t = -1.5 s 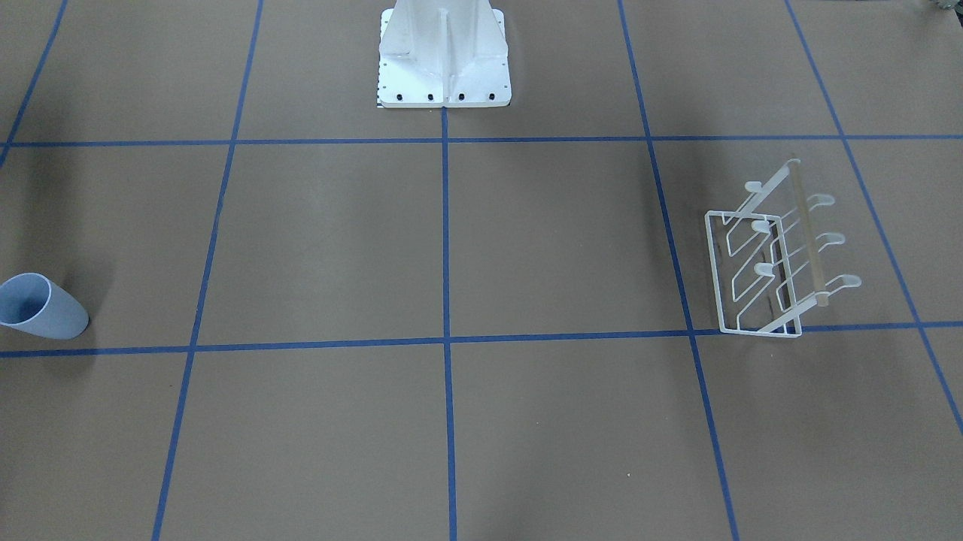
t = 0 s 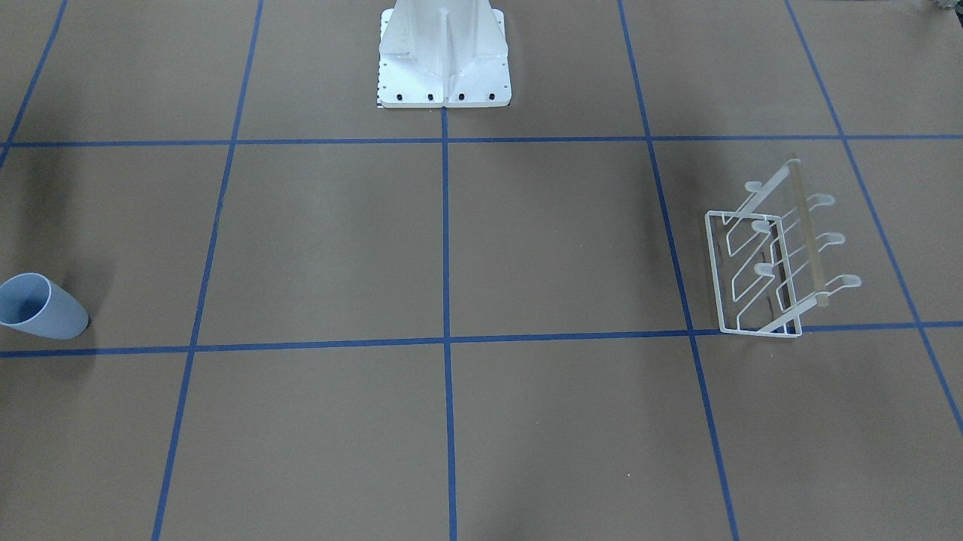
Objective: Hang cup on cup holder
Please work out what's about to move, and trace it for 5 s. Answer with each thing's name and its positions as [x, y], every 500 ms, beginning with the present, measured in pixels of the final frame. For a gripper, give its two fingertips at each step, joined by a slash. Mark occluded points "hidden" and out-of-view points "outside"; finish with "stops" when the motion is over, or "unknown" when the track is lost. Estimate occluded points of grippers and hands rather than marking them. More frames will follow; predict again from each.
light blue cup: [42, 307] [42, 307] [42, 307] [42, 307] [44, 306] [47, 304] [87, 274] [128, 244] [176, 203] [243, 134] [310, 64]
robot's left gripper: outside outside outside outside outside outside outside outside [932, 278]/[880, 263] [754, 236]/[722, 210] [611, 153]/[595, 110]
robot's right gripper: outside outside [5, 281]/outside [29, 294]/outside [48, 296]/[1, 313] [38, 305]/[28, 308] [51, 295]/[48, 296] [110, 258]/[107, 260] [149, 213]/[147, 215] [215, 155]/[214, 157] [299, 88]/[299, 91]

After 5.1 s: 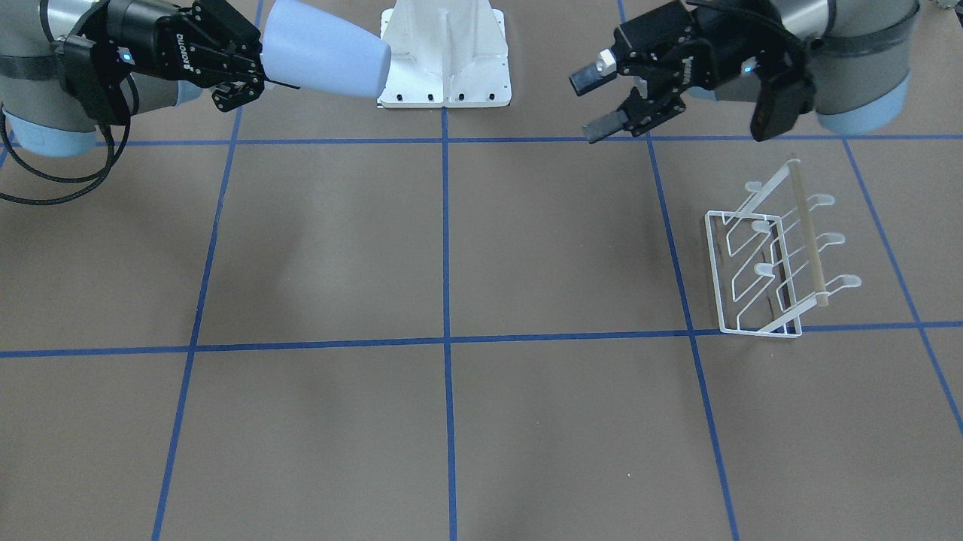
light blue cup: [323, 50] [349, 35] [374, 21] [396, 14] [411, 27] [426, 39] [462, 67] [579, 150] [681, 215] [742, 231] [803, 248]
robot's left gripper: [580, 135]/[567, 89] [464, 66]/[455, 17] [443, 50]/[434, 1] [429, 43]/outside [425, 31]/outside [432, 24]/outside [487, 87]/[474, 56] [594, 161]/[568, 137] [757, 223]/[721, 209] [881, 243]/[827, 238] [870, 243]/[817, 242]
robot's right gripper: [311, 79]/[311, 82] [351, 52]/[352, 55] [362, 42]/[363, 46] [375, 36]/[375, 39] [375, 31]/[376, 43] [350, 19]/[356, 77] [277, 89]/[272, 152] [179, 214]/[133, 264] [28, 316]/outside outside outside

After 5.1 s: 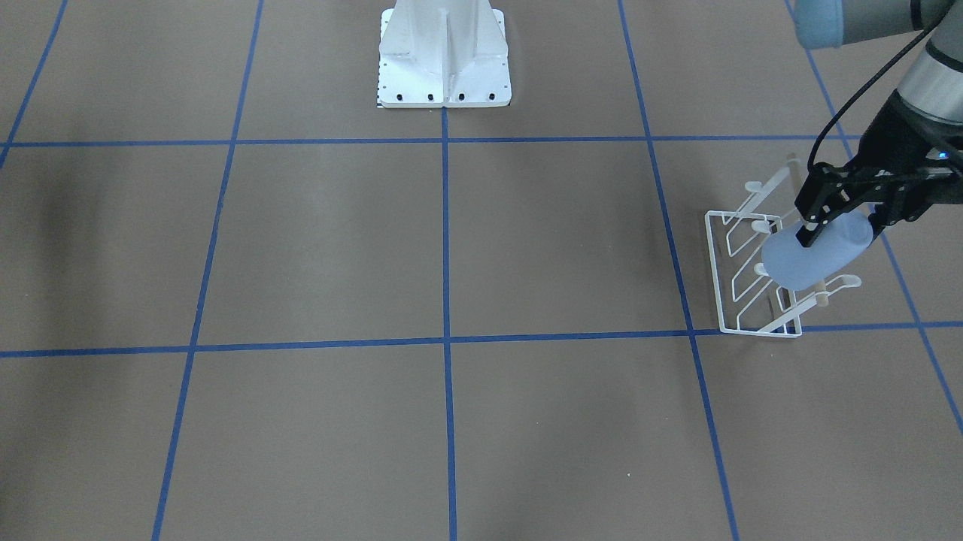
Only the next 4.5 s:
light blue cup: [816, 251] [802, 256] [788, 261] [775, 266] [764, 271] [752, 276] [743, 280] stops
robot's left gripper: [858, 243]/[806, 242] [830, 247]/[779, 247] [820, 254]/[770, 254] [815, 258]/[765, 259] [833, 250]/[767, 248] [939, 241]/[864, 233] outside outside outside outside

